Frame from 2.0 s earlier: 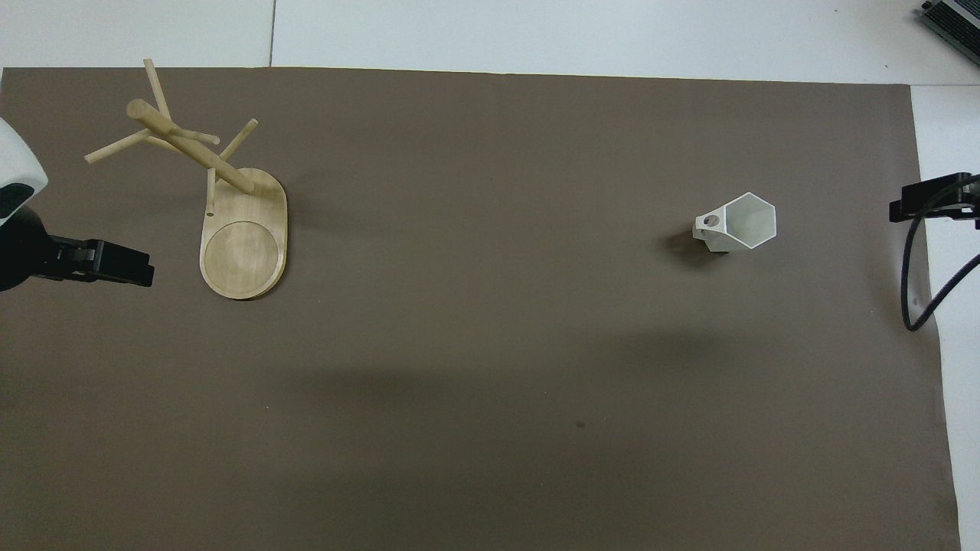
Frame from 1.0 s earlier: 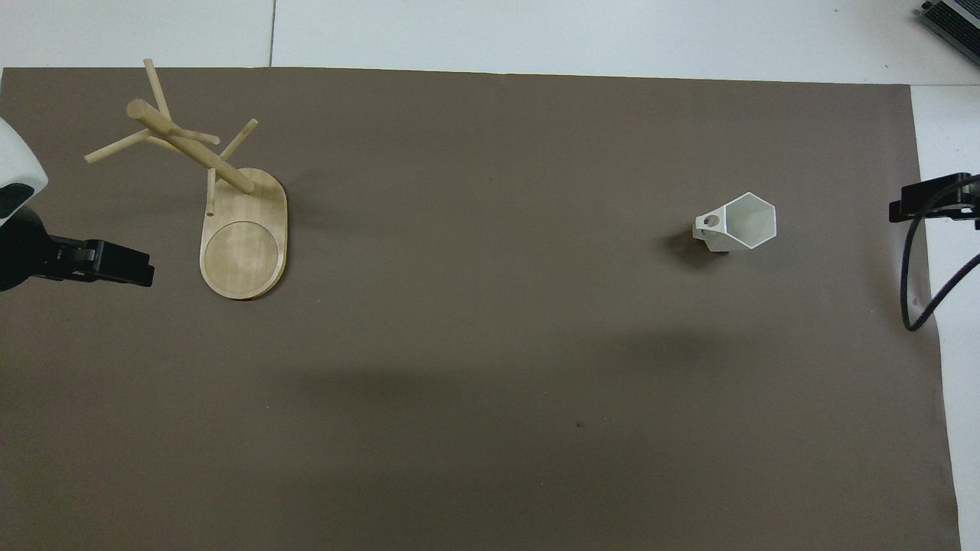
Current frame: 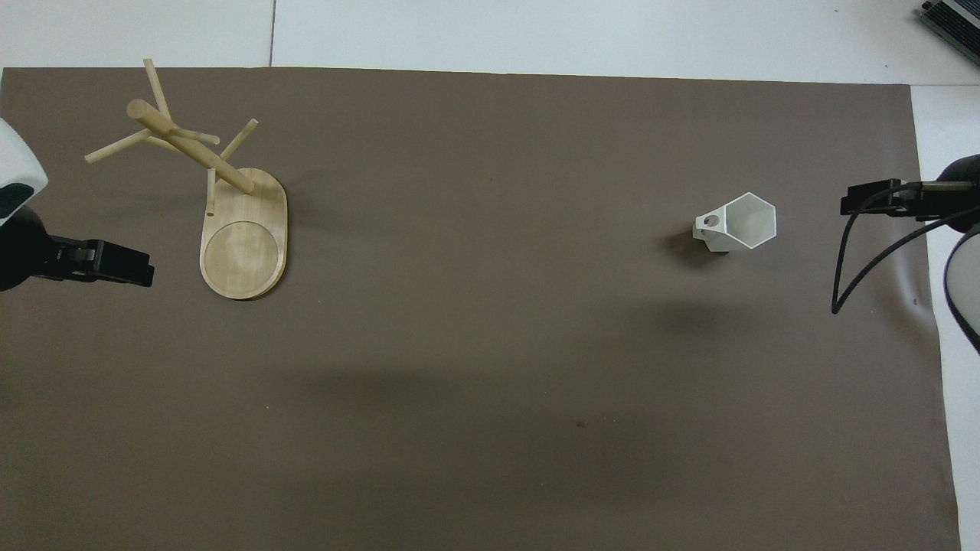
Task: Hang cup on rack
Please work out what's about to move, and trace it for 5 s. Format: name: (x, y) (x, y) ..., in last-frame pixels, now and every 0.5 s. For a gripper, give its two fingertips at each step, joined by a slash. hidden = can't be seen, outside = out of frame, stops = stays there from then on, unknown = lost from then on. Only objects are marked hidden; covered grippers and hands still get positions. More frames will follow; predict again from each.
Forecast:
white hexagonal cup: (738, 223) (738, 223) (738, 223) (738, 223) (738, 223) (738, 223) (738, 223) (743, 220) (748, 215) (746, 201) (705, 191)
robot's right gripper: (917, 211)/(846, 205) (882, 206)/(815, 203) (843, 201)/(782, 200) (814, 201)/(757, 201) (799, 215)/(745, 215) (788, 219)/(747, 219) (774, 218)/(757, 219) (767, 215)/(764, 215) (772, 214)/(769, 214) (781, 195)/(778, 195) (747, 188)/(744, 187)

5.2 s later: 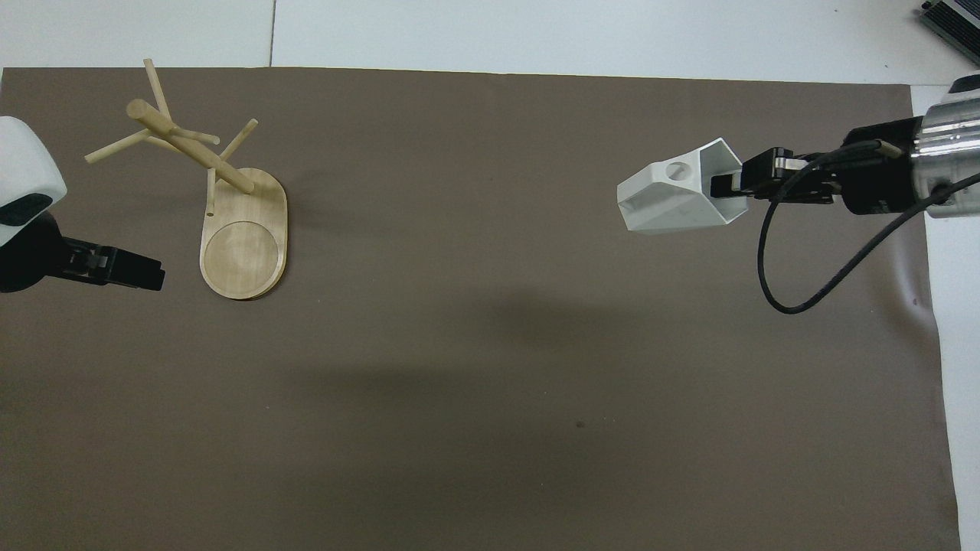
white hexagonal cup: (683, 188) (578, 217) (487, 234) (399, 224) (372, 225) (371, 231) (371, 232) (374, 231) stops
robot's left gripper: (154, 278)/(72, 266) (181, 275)/(115, 242) (201, 292)/(161, 236) (221, 318)/(198, 249) (273, 316)/(250, 243) (320, 297)/(289, 223) (363, 277)/(326, 203) (372, 283)/(338, 212) (371, 280)/(339, 214) stops
robot's right gripper: (715, 189)/(713, 188) (610, 213)/(607, 213) (518, 227)/(515, 226) (440, 223)/(437, 223) (417, 229)/(414, 228) stops

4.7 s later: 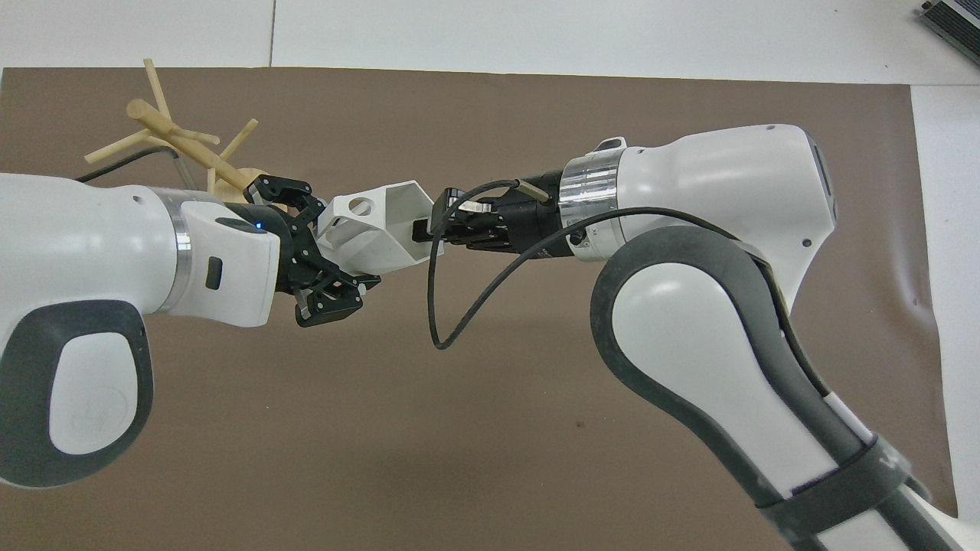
white hexagonal cup: (377, 230) (375, 223) (372, 220) (365, 219) (334, 211) (301, 207) (279, 197) (270, 179) (257, 166) (252, 157) (233, 143)
robot's left gripper: (370, 277)/(343, 219) (371, 275)/(343, 221) (371, 273)/(340, 222) (365, 273)/(331, 229) (355, 263)/(314, 231) (319, 260)/(274, 234) (295, 239)/(249, 225) (296, 218)/(249, 209) (284, 201)/(237, 199) (285, 189)/(238, 191) (266, 174)/(220, 179)
robot's right gripper: (419, 233)/(416, 232) (422, 235)/(406, 228) (448, 242)/(392, 220) (476, 210)/(417, 195) (592, 180)/(524, 181) (754, 177)/(686, 170) (882, 186)/(802, 183) (907, 204)/(825, 200) (923, 208)/(841, 202) (903, 221)/(825, 213) (899, 227)/(821, 219)

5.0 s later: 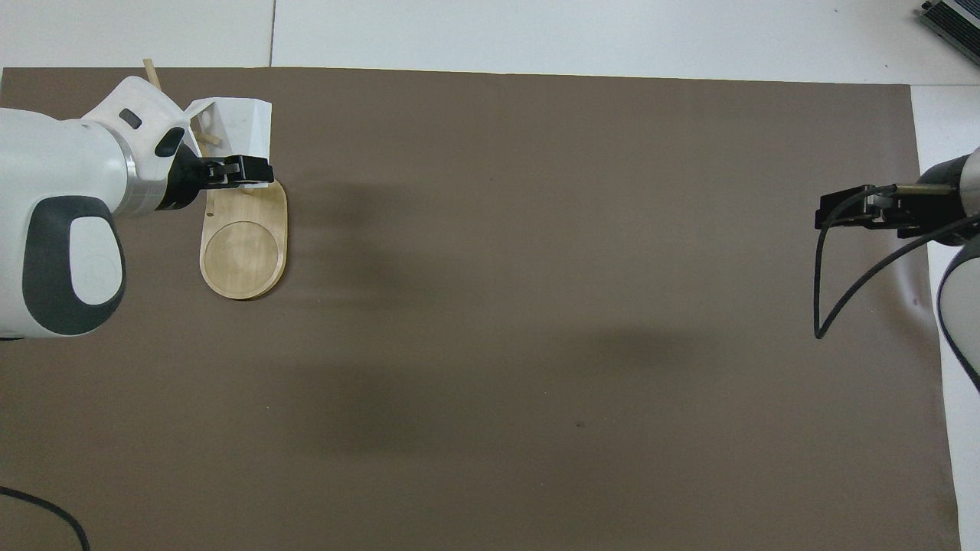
robot's left gripper: (265, 173)/(218, 179) (260, 171)/(215, 182) (255, 178)/(211, 190) (229, 171)/(167, 184) (139, 217)/(67, 209) (68, 231)/outside (72, 223)/outside (84, 237)/(0, 232) (89, 233)/(5, 228) (87, 234)/(3, 228) (67, 227)/outside
robot's right gripper: (899, 227)/(821, 219) (903, 225)/(825, 218) (908, 221)/(830, 217) (923, 223)/(845, 216) stops

